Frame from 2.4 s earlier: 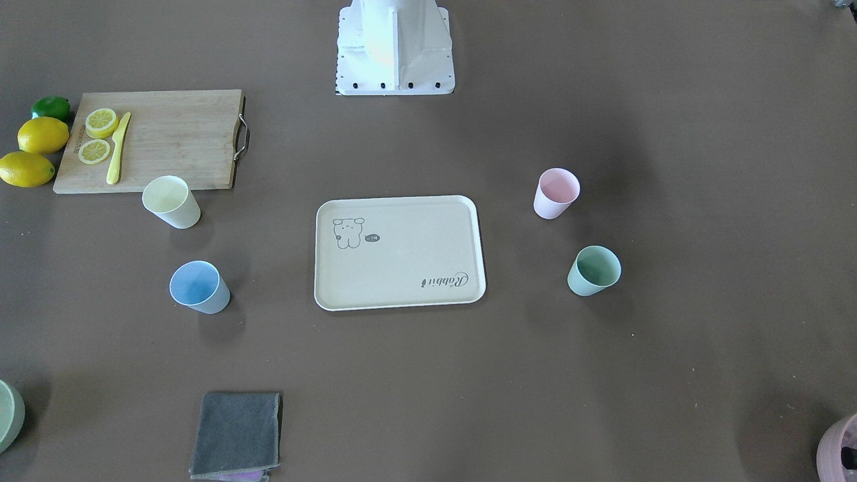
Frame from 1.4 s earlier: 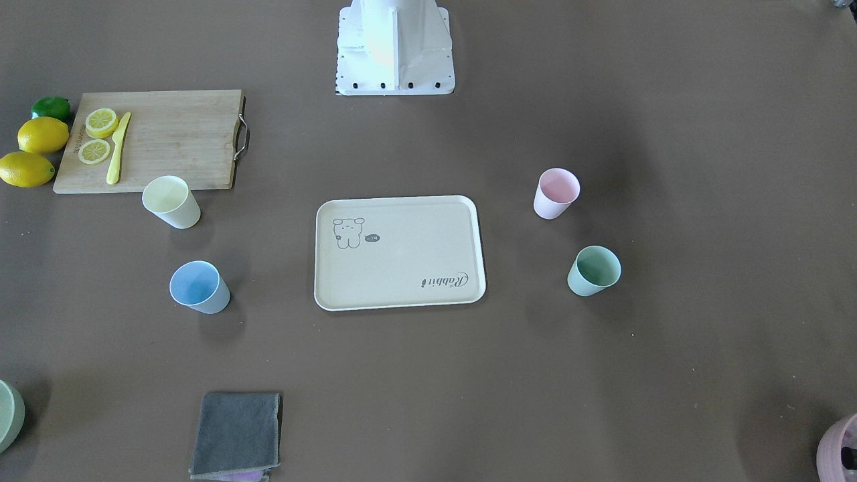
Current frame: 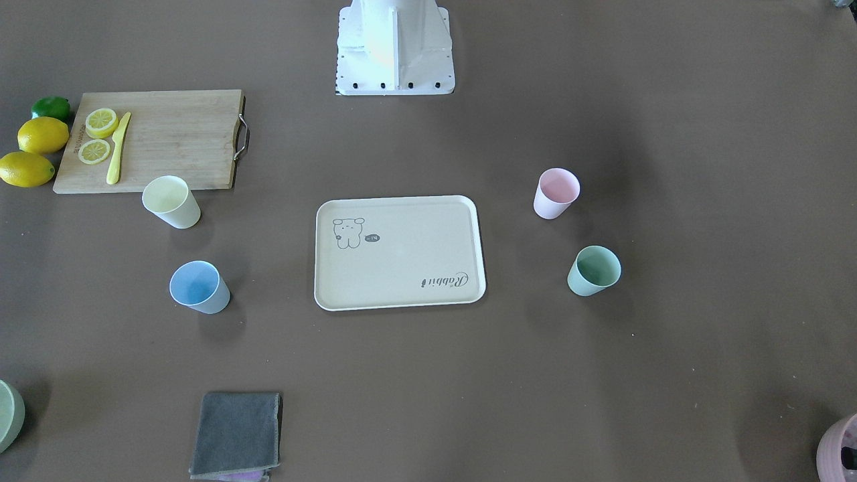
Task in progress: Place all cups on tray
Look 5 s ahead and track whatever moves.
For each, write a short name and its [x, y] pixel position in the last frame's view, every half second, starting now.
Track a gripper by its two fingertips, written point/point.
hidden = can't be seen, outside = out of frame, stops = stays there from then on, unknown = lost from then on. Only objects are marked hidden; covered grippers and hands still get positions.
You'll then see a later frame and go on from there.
cream cup: [171, 202] [171, 202] [171, 202] [171, 202] [171, 202] [171, 202] [171, 202] [171, 202] [182, 203] [216, 205] [249, 206]
robot's left gripper: outside outside outside outside outside/[838, 238] stops
robot's right gripper: outside outside outside outside [50, 197]/outside [145, 205]/[92, 215] [171, 205]/[121, 214] [173, 201]/[127, 211] [156, 209]/[149, 211] [156, 209]/[155, 209] [230, 212]/[228, 212]

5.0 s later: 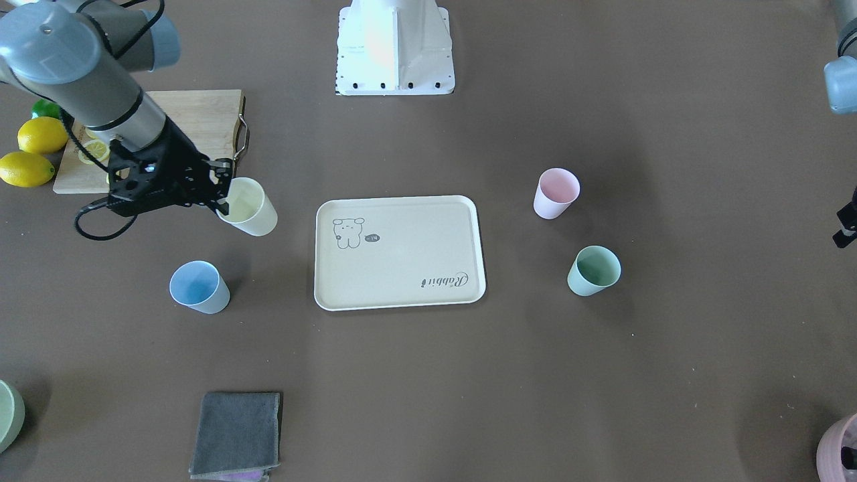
cream cup: [248, 206] [280, 209] [312, 212] [344, 215] stops
robot's left gripper: outside/[839, 243] outside/[839, 244] outside/[839, 247] outside/[840, 248] outside/[840, 250] [845, 259]/[790, 259] [714, 231]/[665, 234] [622, 198]/[577, 202] [599, 190]/[556, 193] [602, 192]/[563, 192] [584, 189]/[555, 188]
robot's right gripper: [224, 212]/[223, 213] [318, 215]/[317, 216] [335, 220]/[334, 221] [331, 219]/[330, 219] [333, 219]/[329, 219] [347, 215]/[313, 221] [338, 217]/[287, 224] [301, 230]/[248, 235] [278, 236]/[223, 242] [271, 234]/[217, 239] [265, 234]/[210, 238]

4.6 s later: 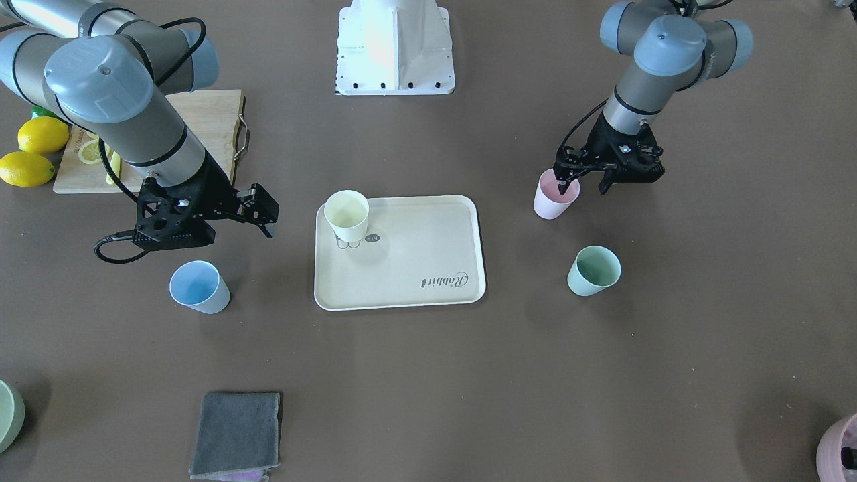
pink cup: [556, 193] [556, 193] [555, 193] [533, 218] [493, 213] [457, 206] [452, 206] [446, 206] stops
robot's left gripper: [600, 192]/[561, 192] [582, 189]/[556, 188] [573, 192]/[572, 192] [559, 216]/[557, 216] [509, 208]/[507, 208] [476, 205]/[475, 205] [469, 207]/[468, 207] [471, 206]/[460, 205] [513, 217]/[465, 216] [547, 230]/[497, 228] [555, 226]/[504, 223]
robot's right gripper: [270, 234]/[216, 239] [264, 234]/[209, 238] [260, 228]/[206, 233] [256, 228]/[201, 233] [253, 230]/[198, 235] [249, 232]/[194, 236] [247, 232]/[193, 236] [247, 232]/[192, 236] [238, 238]/[182, 241] [194, 278]/[137, 280] [202, 287]/[148, 291]

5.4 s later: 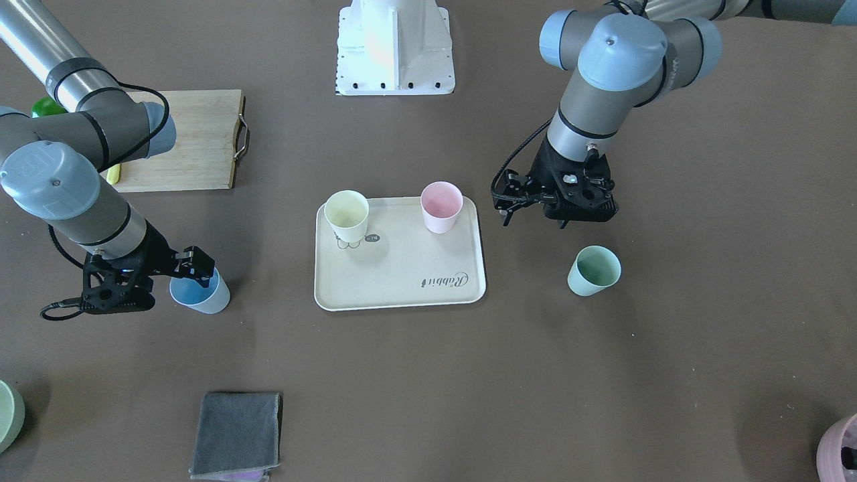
blue cup: [200, 287] [200, 287] [231, 279] [267, 271] [299, 264] [323, 260] [332, 258] stops
robot's left gripper: [558, 226]/[506, 223] [557, 226]/[506, 223] [557, 227]/[505, 224] [571, 232]/[519, 229] [631, 258]/[575, 253] [669, 283]/[613, 278] [667, 300]/[615, 295] [660, 291]/[610, 286] [652, 279]/[604, 274] [625, 274]/[592, 271] [612, 275]/[602, 273]
robot's right gripper: [205, 283]/[153, 287] [197, 287]/[170, 290] [186, 288]/[184, 289] [216, 281]/[214, 281] [287, 269]/[285, 269] [310, 265]/[308, 265] stops

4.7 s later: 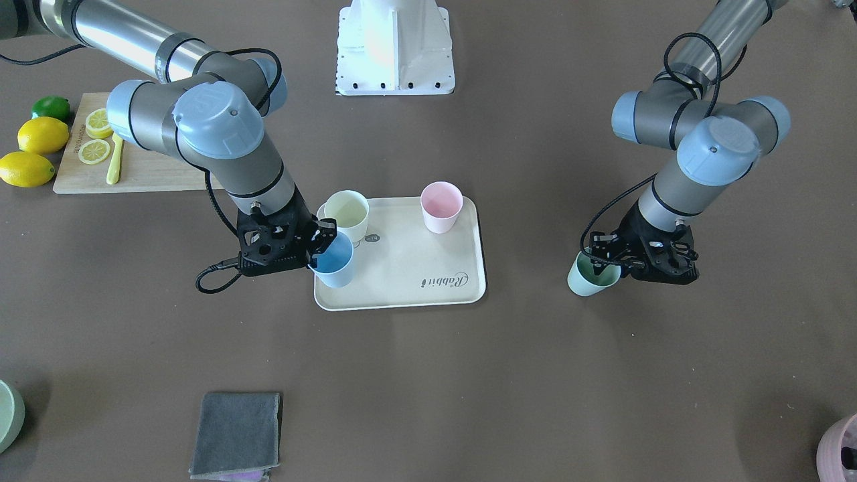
blue cup: [332, 258] [334, 258] [339, 262] [344, 267] stops
green cup: [593, 270] [593, 272] [595, 273] [585, 272] [556, 271] [527, 269] [503, 266] [487, 262] [472, 257] [460, 253] [461, 253]
robot's left gripper: [620, 274]/[596, 271] [609, 276]/[608, 275] [615, 278]/[614, 277] [616, 278]/[615, 278] [609, 280]/[608, 279] [577, 281]/[576, 280] [508, 264]/[507, 264] [476, 252]/[475, 252] [477, 252]/[475, 253] [478, 255]/[476, 255] [524, 264]/[480, 265]
robot's right gripper: [313, 264]/[311, 264] [316, 262]/[314, 262] [317, 267]/[315, 268] [328, 272]/[326, 272] [337, 273]/[329, 274] [352, 270]/[305, 277] [315, 284]/[261, 292] [259, 297]/[203, 306] [245, 298]/[189, 307] [247, 297]/[191, 306] [250, 291]/[194, 301]

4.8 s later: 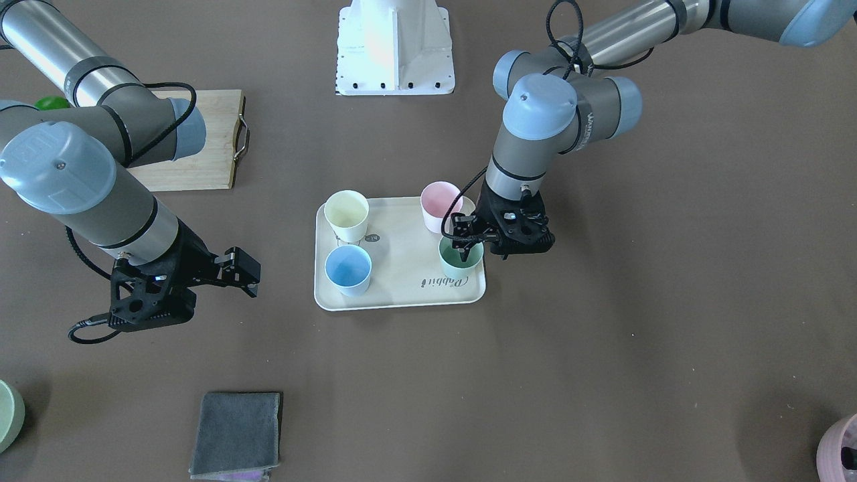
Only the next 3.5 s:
robot's left gripper: [500, 258]/[466, 259] [618, 281]/[563, 279] [783, 287]/[723, 284] [856, 266]/[802, 271] outside outside outside outside
robot's right gripper: [252, 292]/[196, 302] [227, 288]/[172, 296] [135, 292]/[78, 298] [11, 288]/outside outside outside outside outside

